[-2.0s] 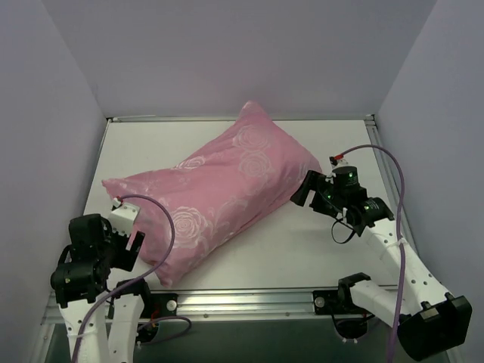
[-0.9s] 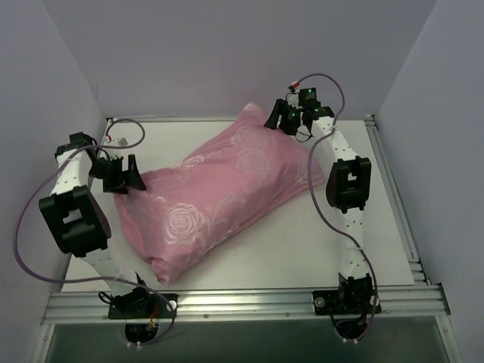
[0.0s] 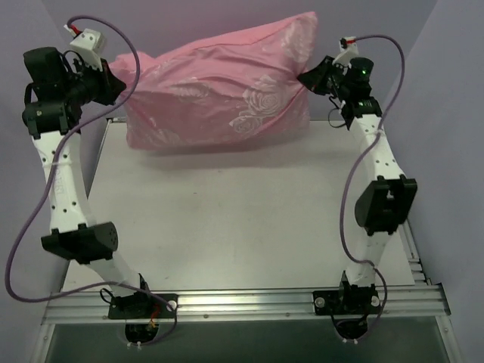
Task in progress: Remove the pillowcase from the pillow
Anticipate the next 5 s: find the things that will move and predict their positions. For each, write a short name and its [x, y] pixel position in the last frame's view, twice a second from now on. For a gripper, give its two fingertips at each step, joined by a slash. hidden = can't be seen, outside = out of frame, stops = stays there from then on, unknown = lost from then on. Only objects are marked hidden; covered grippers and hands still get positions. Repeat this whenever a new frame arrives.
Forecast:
pink pillowcase: [219, 89] [222, 158] [227, 183] [221, 185] [219, 181] [233, 181] stops
white pillow: hidden hidden hidden [218, 185] [219, 181] [234, 181] stops
robot's left gripper: [127, 84]/[127, 84] [163, 224]/[163, 224] [155, 215]/[163, 241] [143, 150]/[162, 167] [168, 187]/[168, 187] [186, 188]/[197, 203] [179, 185]/[180, 209] [190, 181]/[187, 202] [197, 197]/[197, 197] [200, 183]/[200, 183] [203, 175]/[203, 175]
robot's right gripper: [296, 77]/[298, 78] [308, 186]/[328, 195] [311, 169]/[333, 181] [293, 205]/[313, 216] [306, 165]/[316, 172] [276, 148]/[300, 147] [222, 217]/[237, 207] [221, 235]/[236, 224] [218, 231]/[230, 222] [211, 250]/[218, 243] [205, 277]/[213, 264]

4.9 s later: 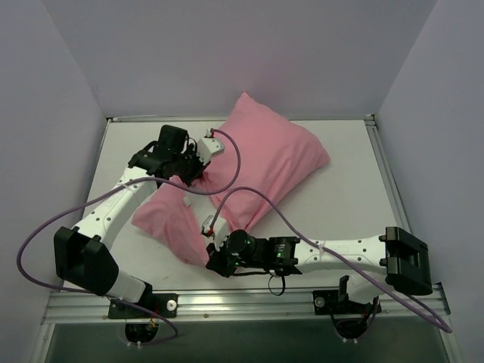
pink pillowcase: [234, 181] [236, 182] [238, 181] [239, 180] [240, 178] [241, 176] [242, 175] [243, 173] [250, 174] [255, 169] [256, 166]
white pillow: [234, 181] [236, 181] [238, 181] [239, 180] [240, 178] [241, 176] [242, 175] [243, 173] [251, 172] [256, 166] [257, 164]
robot's left gripper: [202, 175]/[202, 175] [205, 174]/[205, 174] [209, 175]/[209, 175] [209, 176]/[209, 176] [223, 194]/[224, 209] [221, 193]/[226, 218] [221, 200]/[234, 222] [218, 199]/[229, 215] [222, 199]/[222, 199] [236, 177]/[236, 177] [237, 170]/[237, 170]
robot's right gripper: [206, 267]/[208, 264] [214, 238]/[233, 220] [215, 203]/[235, 193] [225, 189]/[228, 188] [225, 183]/[228, 183] [223, 181]/[226, 181] [227, 181]/[229, 182] [229, 182]/[231, 182] [250, 167]/[252, 167] [259, 166]/[276, 165] [235, 187]/[252, 182]

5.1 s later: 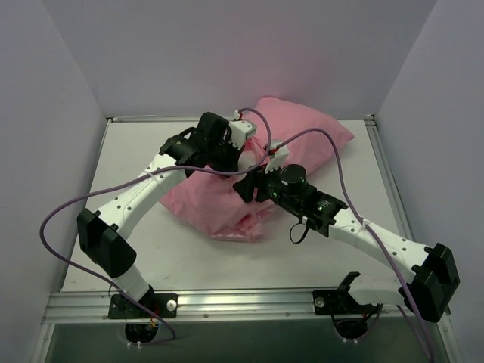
pink pillowcase: [256, 166] [256, 166] [252, 160] [254, 161] [249, 160] [253, 165] [250, 164] [247, 164] [243, 161] [245, 157] [249, 155]
white pillow: [257, 164] [257, 163] [254, 156] [258, 155] [254, 155] [257, 159] [254, 159] [251, 158] [247, 155] [247, 152] [251, 144]
robot's left gripper: [237, 170]/[237, 170] [238, 166]/[238, 166] [228, 141]/[228, 141] [230, 142]/[230, 142] [238, 152]/[238, 152] [247, 151]/[247, 151] [246, 151]/[246, 151] [234, 149]/[251, 158] [172, 158]/[190, 169] [178, 177]/[178, 177] [169, 198]/[169, 198]
robot's right gripper: [234, 186]/[247, 180] [239, 202]/[241, 200] [227, 236]/[230, 234] [256, 198]/[259, 198] [253, 196]/[271, 190] [242, 187]/[265, 175] [237, 180]/[261, 175] [237, 181]/[241, 181] [223, 174]/[228, 174] [223, 166]/[227, 166] [239, 137]/[243, 138]

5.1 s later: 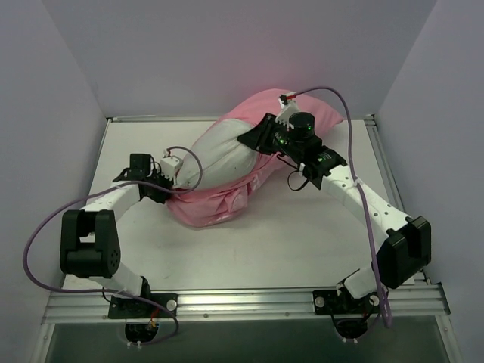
pink pillowcase: [250, 155] [256, 153] [250, 152] [245, 150] [246, 150] [252, 148] [253, 146] [257, 145] [255, 148] [251, 155] [244, 154]
white pillow: [252, 143] [253, 150] [246, 149] [242, 147] [244, 146] [249, 143] [249, 141] [250, 140] [243, 143] [228, 153] [205, 151]
robot's left gripper: [169, 197]/[169, 197] [167, 173]/[182, 180] [132, 149]/[150, 152] [169, 161]/[184, 180] [182, 161]/[195, 182] [191, 168]/[191, 168] [196, 158]/[196, 158] [200, 160]/[200, 160] [193, 160]/[193, 160] [170, 166]/[170, 166] [145, 146]/[145, 146]
robot's right gripper: [240, 137]/[243, 138] [245, 171]/[248, 172] [223, 168]/[226, 169] [194, 166]/[197, 168] [195, 165]/[199, 166] [204, 163]/[219, 167] [232, 177]/[252, 180] [227, 179]/[232, 180] [265, 159]/[268, 160] [283, 155]/[285, 156] [327, 151]/[329, 153]

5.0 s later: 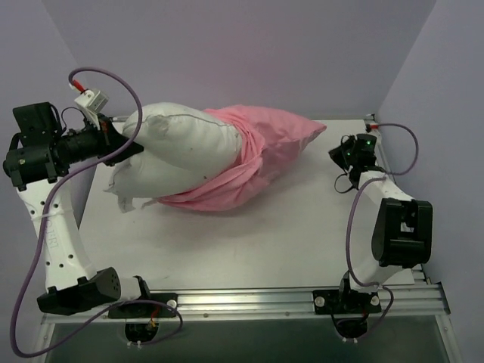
pink pillowcase: [244, 154] [251, 163] [247, 174] [247, 177] [248, 192] [247, 195] [247, 195] [248, 195] [252, 192] [262, 177] [282, 181]
white pillow: [205, 151] [228, 166] [228, 190] [226, 192] [215, 204] [214, 204] [214, 204] [214, 204] [214, 201] [216, 191] [213, 177]
robot's left gripper: [145, 146]/[145, 146] [172, 187]/[172, 187] [160, 235]/[160, 235] [142, 207]/[147, 234] [136, 188]/[153, 198] [143, 202]/[157, 201] [152, 199]/[152, 199] [152, 190]/[152, 190] [153, 191]/[153, 191] [156, 189]/[156, 189] [147, 160]/[147, 160]
robot's right gripper: [327, 152]/[329, 153] [312, 169]/[317, 171] [289, 131]/[311, 134] [263, 158]/[275, 158] [270, 180]/[280, 182] [286, 141]/[308, 147] [237, 147]/[259, 144] [173, 181]/[194, 168] [197, 165]/[200, 164] [245, 143]/[247, 143] [303, 148]/[306, 149]

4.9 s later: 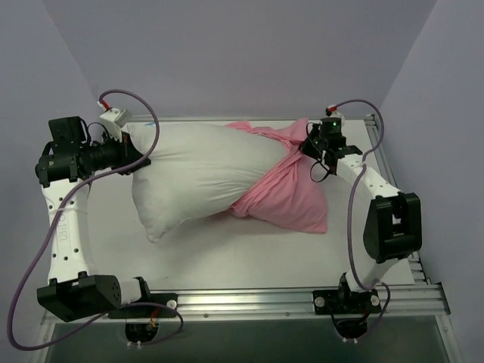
pink pillowcase: [281, 180] [286, 188] [282, 195] [280, 197] [280, 196] [280, 194] [278, 193] [267, 186] [316, 184] [301, 172] [301, 172]
white pillow: [213, 175] [216, 187] [215, 191] [215, 192] [214, 192] [213, 188] [210, 183] [203, 169] [249, 180] [231, 183] [231, 183]
robot's left gripper: [148, 160]/[148, 160] [149, 171]/[149, 171] [140, 176]/[157, 178] [138, 193]/[154, 197] [155, 214]/[159, 215] [157, 201]/[157, 201] [156, 192]/[156, 192] [126, 154]/[126, 154] [48, 114]/[48, 114] [169, 163]/[185, 178] [208, 182]/[214, 207]
robot's right gripper: [302, 147]/[304, 148] [308, 154]/[311, 154] [290, 159]/[293, 160] [281, 157]/[283, 158] [274, 155]/[286, 157] [225, 182]/[258, 180] [245, 193]/[255, 194] [287, 189]/[290, 190] [366, 186]/[368, 188] [319, 177]/[322, 178] [319, 178]/[322, 179]

